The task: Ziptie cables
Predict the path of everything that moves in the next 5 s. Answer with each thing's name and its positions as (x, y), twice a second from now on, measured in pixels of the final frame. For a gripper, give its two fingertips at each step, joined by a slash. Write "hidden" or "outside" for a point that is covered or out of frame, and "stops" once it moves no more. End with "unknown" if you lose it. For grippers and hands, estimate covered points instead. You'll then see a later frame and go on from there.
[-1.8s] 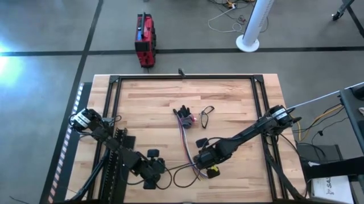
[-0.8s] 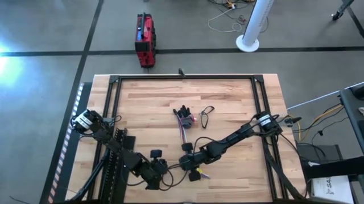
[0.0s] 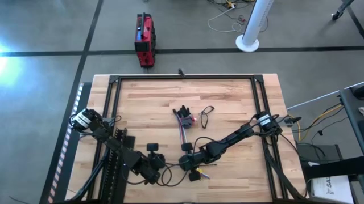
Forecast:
left gripper: (164, 163)/(164, 163) (165, 165)/(165, 165) (165, 166)/(165, 166) (166, 166)/(166, 166) (167, 165)/(167, 165) (168, 163)/(168, 163) (169, 160)/(169, 160) stops
right gripper: (179, 164)/(179, 164) (180, 164)/(180, 164) (181, 163)/(181, 163) (181, 163)/(181, 163) (181, 162)/(181, 162) (181, 162)/(181, 162) (181, 162)/(181, 162) (186, 162)/(186, 162) (193, 162)/(193, 162) (201, 162)/(201, 162) (207, 159)/(207, 159)

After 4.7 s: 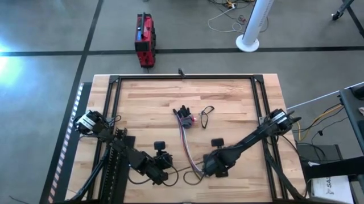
left gripper: (171, 160)/(168, 159) (172, 161)/(168, 160) (172, 162)/(168, 161) (172, 164)/(168, 163) (169, 168)/(163, 164) (168, 170)/(163, 165) (167, 169)/(165, 166) (165, 167)/(165, 167) (168, 166)/(168, 166) (171, 164)/(171, 164) (173, 161)/(173, 161)
right gripper: (204, 162)/(204, 162) (209, 158)/(209, 158) (214, 154)/(214, 154) (214, 154)/(214, 154) stops

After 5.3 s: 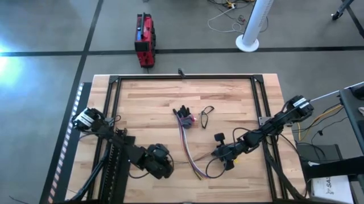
left gripper: (170, 161)/(170, 161) (167, 168)/(167, 168) (164, 171)/(164, 171) (166, 170)/(166, 170) (169, 167)/(169, 167) (173, 160)/(173, 160) (176, 155)/(176, 155) (177, 154)/(177, 154) (180, 151)/(180, 151) (183, 145)/(183, 145) (183, 145)/(183, 145)

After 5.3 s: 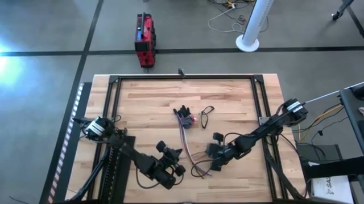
left gripper: (183, 149)/(183, 149) (184, 149)/(184, 149) (185, 149)/(185, 149) (185, 149)/(185, 149) (185, 149)/(185, 149) (186, 149)/(186, 149) (186, 149)/(186, 149) (186, 149)/(186, 149) (186, 149)/(186, 149) (186, 146)/(186, 146) (187, 142)/(187, 142)
right gripper: (205, 151)/(205, 151) (207, 154)/(207, 154) (208, 158)/(208, 158) (206, 160)/(206, 160) (205, 161)/(205, 161) (204, 156)/(204, 156) (202, 154)/(202, 154) (201, 154)/(201, 154) (199, 151)/(199, 151) (196, 147)/(196, 147) (194, 143)/(194, 143)

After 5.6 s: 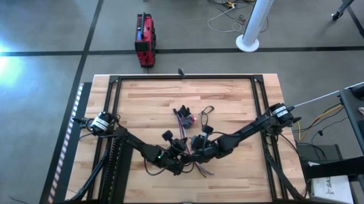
left gripper: (188, 138)/(188, 138) (188, 138)/(188, 138) (188, 138)/(188, 138) (188, 138)/(188, 138) (188, 138)/(188, 138) (187, 141)/(187, 141) (185, 151)/(185, 151) (182, 163)/(182, 163) (186, 156)/(186, 158) (180, 156)/(180, 164) (183, 158)/(181, 164)
right gripper: (191, 138)/(191, 138) (190, 139)/(190, 139) (190, 138)/(190, 138) (189, 138)/(189, 138) (189, 138)/(189, 138) (189, 140)/(189, 140) (195, 145)/(195, 145) (202, 148)/(202, 148) (197, 151)/(197, 151) stops

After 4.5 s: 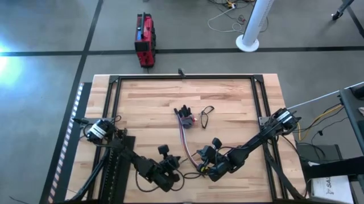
black zip tie: (190, 157) (190, 157) (190, 158) (190, 159) (187, 162) (187, 162) (186, 162) (184, 163) (182, 164) (179, 166) (177, 167)
left gripper: (180, 156)/(180, 164) (183, 158)/(181, 164) (185, 160)/(182, 164) (186, 162)/(183, 164) (184, 167)/(182, 165) (183, 166)/(182, 164) (179, 167)/(178, 166) (174, 168)/(174, 168) (170, 170)/(170, 170) (166, 172)/(166, 172) (163, 174)/(163, 174)

